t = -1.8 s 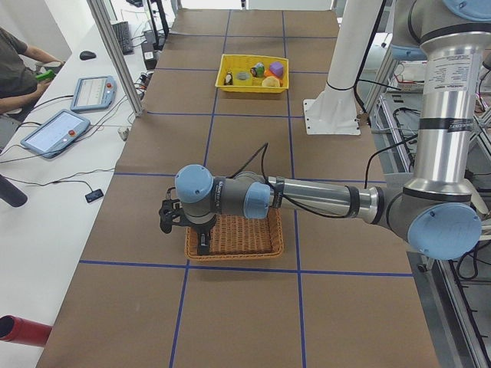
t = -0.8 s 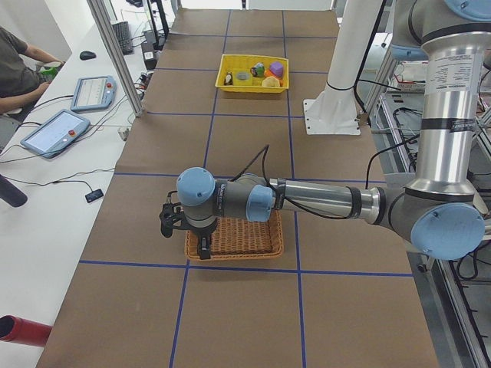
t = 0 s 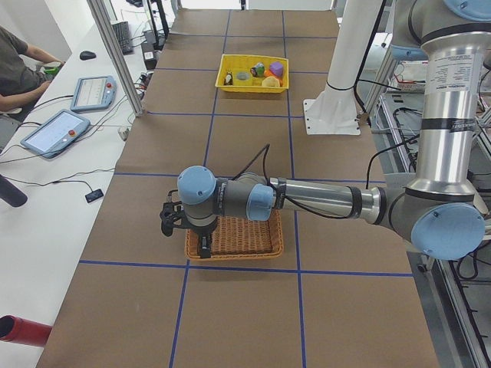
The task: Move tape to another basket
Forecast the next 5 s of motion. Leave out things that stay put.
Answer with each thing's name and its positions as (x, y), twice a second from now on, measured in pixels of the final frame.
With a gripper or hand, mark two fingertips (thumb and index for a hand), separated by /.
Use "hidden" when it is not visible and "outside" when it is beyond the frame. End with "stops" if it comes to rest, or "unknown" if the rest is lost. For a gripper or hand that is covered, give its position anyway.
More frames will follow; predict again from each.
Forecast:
yellow tape roll: (242, 78) (242, 78) (242, 78) (242, 78) (242, 78) (242, 78) (242, 78) (242, 78) (242, 77) (240, 72) (239, 66)
hand on the right: (59, 64)/(64, 63) (85, 35)/(89, 31) (91, 31)/(95, 27) (94, 31)/(99, 27) (73, 49)/(78, 47) (56, 64)/(61, 64) stops
robot's right gripper: (242, 13)/(240, 6) (243, 15)/(241, 9) (245, 15)/(242, 10) (241, 20)/(239, 14) (239, 33)/(237, 27) (244, 55)/(241, 49) (245, 71)/(241, 65) (245, 76)/(241, 71) (243, 78)/(241, 74) (240, 74)/(239, 73) (237, 63)/(236, 63)

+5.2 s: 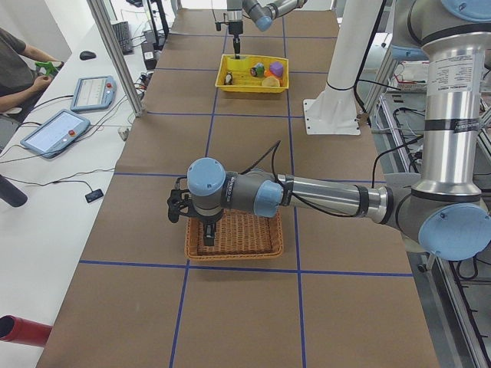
yellow tape roll: (238, 64) (243, 64) (248, 64) (251, 64) (253, 65) (255, 65) (256, 64) (258, 63) (260, 63) (263, 65) (266, 66)
robot's left gripper: (210, 239)/(212, 212) (212, 225)/(215, 199) (208, 190)/(210, 163) (206, 148)/(207, 123) (211, 128)/(216, 107) (216, 134)/(221, 113) (229, 120)/(227, 98) (241, 97)/(234, 76) (253, 77)/(246, 56) (261, 70)/(254, 52) (263, 69)/(257, 52)
robot's right gripper: (237, 62)/(237, 62) (242, 58)/(242, 59) (247, 63)/(247, 65) (254, 70)/(255, 73) (256, 72)/(256, 74) (256, 71)/(256, 74) (257, 71)/(257, 73) (258, 70)/(259, 73) (264, 72)/(265, 76) stops

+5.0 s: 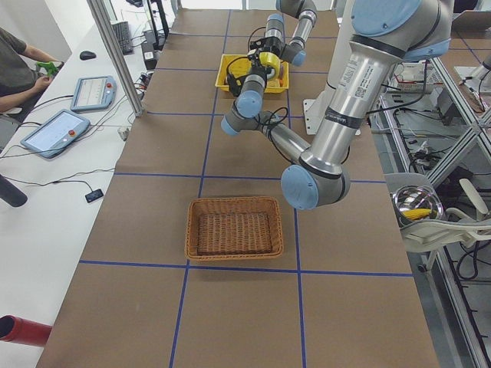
yellow tape roll: (266, 66) (266, 67) (260, 72) (254, 76) (224, 107) (202, 141) (181, 175) (192, 197) (210, 215) (222, 229) (225, 229)
robot's left gripper: (263, 68)/(258, 53) (263, 62)/(261, 57) (263, 62)/(261, 58) (252, 70)/(250, 65) (225, 102)/(225, 97) (200, 132)/(199, 127) (180, 165)/(180, 159) (199, 202)/(200, 197) (221, 224)/(222, 219) (224, 220)/(225, 215) (227, 220)/(228, 215)
robot's right gripper: (267, 74)/(268, 77) (267, 72)/(269, 78) (266, 62)/(270, 77) (253, 55)/(256, 70) (234, 55)/(235, 64) (217, 47)/(218, 50) (219, 42)/(219, 40) (228, 34)/(225, 28) (233, 28)/(229, 22) stops

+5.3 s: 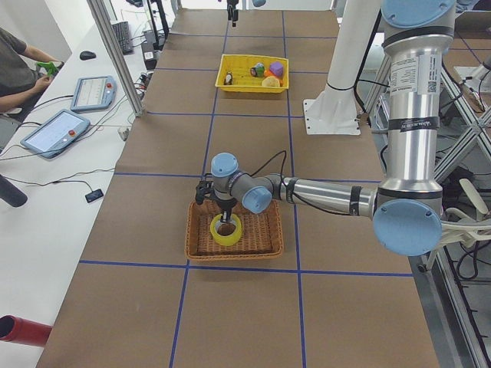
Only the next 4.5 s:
hand on the left: (47, 76)/(52, 78) (47, 76)/(52, 78) (47, 76)/(52, 78) (46, 76)/(52, 78) (46, 76)/(51, 78) (46, 76)/(51, 79) (46, 76)/(51, 79) (47, 73)/(53, 77) (48, 67)/(55, 73) (49, 64)/(56, 70)
robot's left gripper: (227, 221)/(228, 216) (226, 223)/(229, 210) (215, 210)/(220, 192) (190, 235)/(202, 212) (188, 260)/(199, 234) (186, 250)/(194, 223) (186, 243)/(194, 217) (190, 245)/(199, 219) stops
robot's right gripper: (233, 29)/(229, 23) (233, 29)/(229, 23) (232, 27)/(229, 21) (231, 18)/(229, 12) (236, 11)/(233, 4) (240, 10)/(238, 4) (243, 11)/(241, 5) stops

